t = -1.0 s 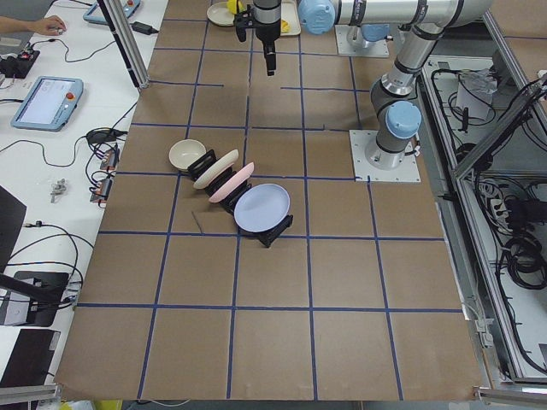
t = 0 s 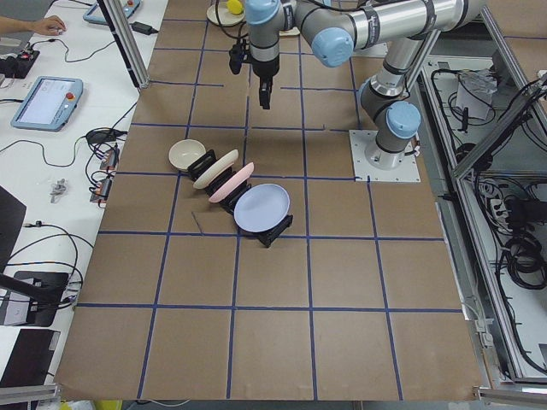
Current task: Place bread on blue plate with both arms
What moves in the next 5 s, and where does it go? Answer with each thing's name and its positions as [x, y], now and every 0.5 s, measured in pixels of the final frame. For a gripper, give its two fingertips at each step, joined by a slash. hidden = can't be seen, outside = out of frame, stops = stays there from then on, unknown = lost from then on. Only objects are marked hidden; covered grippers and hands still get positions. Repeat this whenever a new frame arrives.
blue plate: [262, 208] [262, 208] [262, 208] [262, 208] [262, 208] [262, 207] [264, 203] [266, 198] [280, 166] [286, 125] [270, 95]
left gripper: [266, 109]/[263, 104] [270, 174]/[264, 171] [259, 214]/[255, 209] [252, 233]/[248, 227] [248, 229]/[244, 224] [246, 224]/[242, 220] [248, 219]/[244, 215] [250, 214]/[246, 210] [264, 180]/[261, 176] [271, 138]/[269, 134] [260, 109]/[258, 104]
right gripper: outside outside outside outside outside outside outside [260, 16]/[271, 7] [264, 22]/[275, 14] stops

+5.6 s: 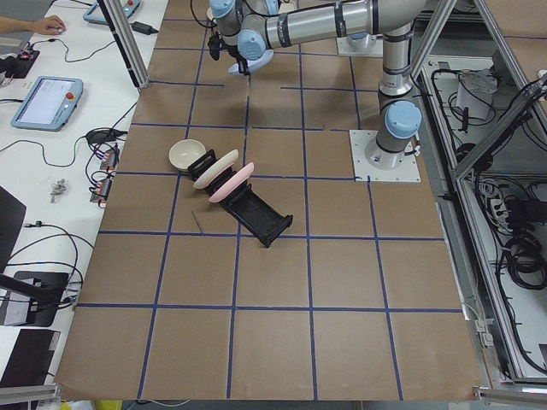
blue plate: [251, 61] [253, 70] [254, 78] [255, 85] stops
yellow ridged bread: hidden hidden hidden [258, 18] [253, 45] [249, 69] [248, 79] stops
left gripper: [247, 74]/[245, 70] [245, 82]/[244, 78] [243, 90]/[242, 86] [243, 99]/[241, 94] [249, 108]/[245, 103] [266, 95]/[264, 89] [273, 97]/[272, 91] [274, 95]/[273, 89] [271, 90]/[270, 85] [268, 86]/[266, 80] [263, 90]/[261, 85]
right gripper: [268, 24]/[276, 17] [262, 21]/[270, 14] [257, 17]/[263, 10] [253, 20]/[257, 13] [250, 47]/[254, 40] [249, 71]/[251, 64] [248, 75]/[251, 67] [246, 66]/[249, 58] [243, 48]/[246, 40] [239, 31]/[243, 23] outside

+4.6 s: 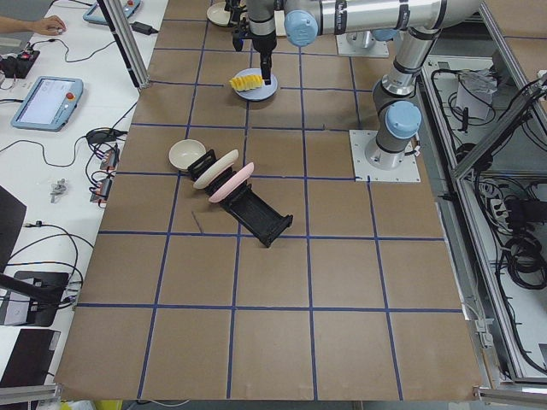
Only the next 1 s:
left gripper: [268, 85]/[266, 79] [262, 91]/[260, 86] [258, 96]/[256, 91]

